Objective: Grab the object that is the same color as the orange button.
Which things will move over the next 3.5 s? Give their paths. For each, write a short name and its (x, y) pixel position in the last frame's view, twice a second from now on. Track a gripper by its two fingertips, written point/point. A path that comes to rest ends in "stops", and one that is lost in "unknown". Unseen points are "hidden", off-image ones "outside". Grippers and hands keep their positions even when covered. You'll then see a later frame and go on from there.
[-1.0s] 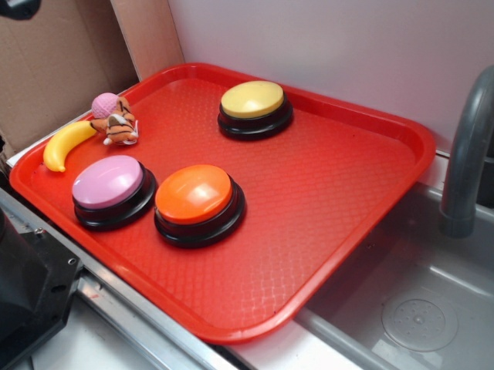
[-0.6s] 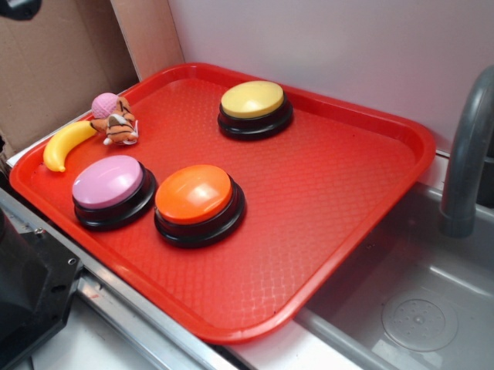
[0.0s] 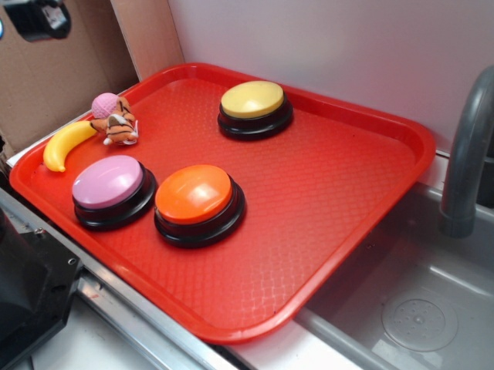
orange plush tiger: (117, 125) (117, 125) (117, 125) (117, 125) (116, 126) (113, 130) (109, 102) (106, 73)
robot's right gripper: (3, 46)/(57, 42) (30, 75)/(90, 64) (59, 102)/(114, 87) (79, 127)/(128, 107) (94, 145)/(140, 127) (104, 145)/(135, 133) (102, 113)/(135, 106) (117, 82)/(150, 82)

